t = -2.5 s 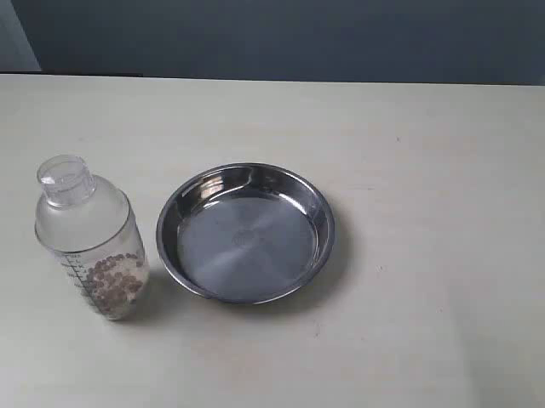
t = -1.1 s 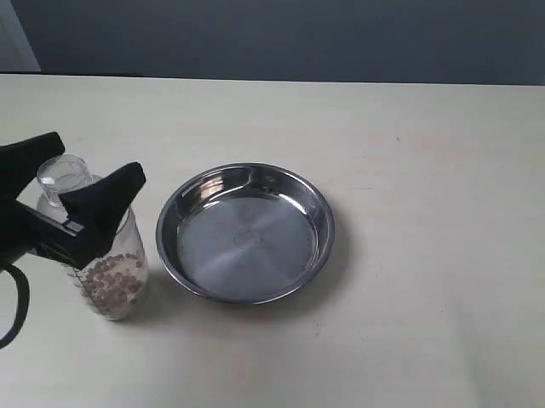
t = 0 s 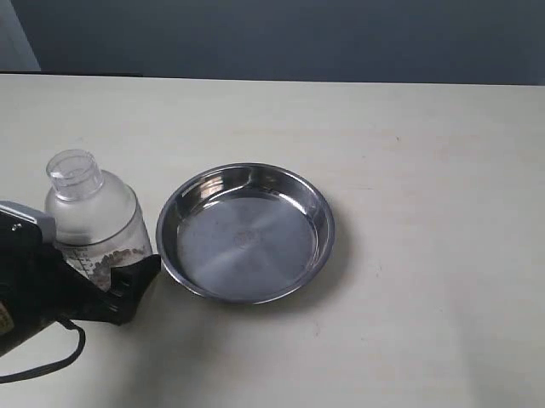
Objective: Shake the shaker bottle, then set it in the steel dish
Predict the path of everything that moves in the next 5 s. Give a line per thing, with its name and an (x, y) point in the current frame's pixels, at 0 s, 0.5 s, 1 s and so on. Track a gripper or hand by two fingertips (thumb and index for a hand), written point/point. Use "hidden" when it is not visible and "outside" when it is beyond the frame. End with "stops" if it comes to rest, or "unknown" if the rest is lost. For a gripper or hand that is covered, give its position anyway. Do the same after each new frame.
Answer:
clear plastic shaker bottle: (99, 233) (98, 231) (96, 230) (77, 185) (124, 121) (193, 126) (198, 146) (211, 134) (228, 141) (234, 115) (237, 120)
robot's left gripper: (91, 230)/(158, 255) (95, 227)/(154, 248) (94, 227)/(154, 248) (65, 201)/(128, 205) (128, 133)/(188, 136) (178, 135)/(239, 155) (197, 162)/(254, 193) (215, 148)/(272, 185) (217, 146)/(275, 182) (221, 43)/(293, 73) (226, 52)/(298, 77)

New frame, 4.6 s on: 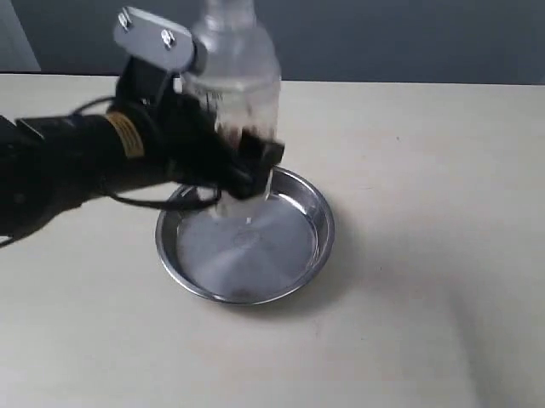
clear plastic shaker bottle: (233, 104) (238, 122) (244, 134) (252, 105) (257, 71) (254, 29) (252, 26) (257, 84) (272, 156) (214, 114) (240, 88)
robot's left gripper: (222, 115)/(285, 146) (226, 90)/(293, 115) (229, 139)/(291, 165) (248, 66)/(319, 93) (240, 109)/(306, 135) (235, 127)/(298, 152) outside/(322, 13) (247, 68)/(314, 108) (214, 135)/(277, 153) (223, 155)/(279, 193) (204, 143)/(263, 157)

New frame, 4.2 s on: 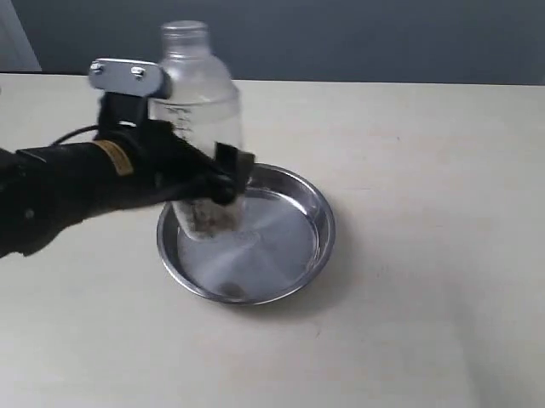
clear plastic shaker bottle: (198, 130) (225, 104) (251, 77) (277, 51) (274, 65) (259, 111) (266, 34) (282, 40) (265, 115) (255, 116) (248, 121)
robot's left gripper: (198, 148)/(259, 162) (224, 145)/(280, 179) (201, 146)/(261, 158) (274, 49)/(343, 84) (278, 37)/(349, 65) (252, 138)/(310, 170) (256, 96)/(319, 125) (281, 32)/(350, 72) (270, 92)/(330, 132) (240, 131)/(299, 162) (239, 33)/(307, 74)

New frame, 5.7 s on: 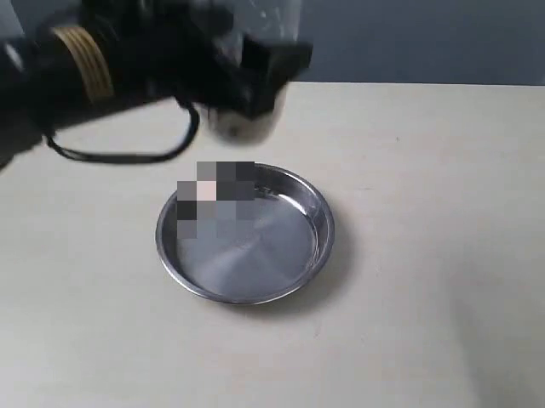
clear plastic shaker bottle: (249, 21) (251, 78) (237, 138) (176, 98) (160, 85) (223, 98) (231, 66) (240, 113) (247, 143) (247, 161) (246, 170)
robot's left gripper: (245, 27)/(314, 64) (243, 13)/(314, 49) (184, 125)/(245, 137) (231, 132)/(287, 171) (188, 100)/(249, 123) (214, 122)/(271, 148) outside/(289, 25) (237, 125)/(289, 157) (244, 144)/(294, 175) (239, 163)/(286, 193) (240, 166)/(287, 196)

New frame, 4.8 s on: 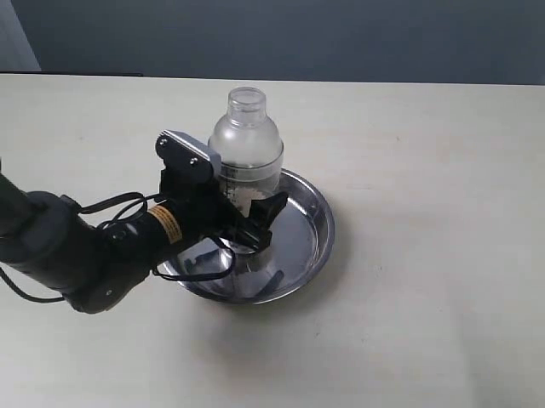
human hand: outside outside outside outside outside outside (40, 270)/(53, 263) (16, 285)/(43, 263) outside outside outside
robot's left gripper: (239, 166)/(287, 195) (243, 167)/(290, 198) (239, 167)/(286, 197) (237, 161)/(294, 197) (237, 133)/(298, 168) (225, 88)/(293, 129) (196, 32)/(222, 50) (30, 68)/(31, 69) outside outside outside

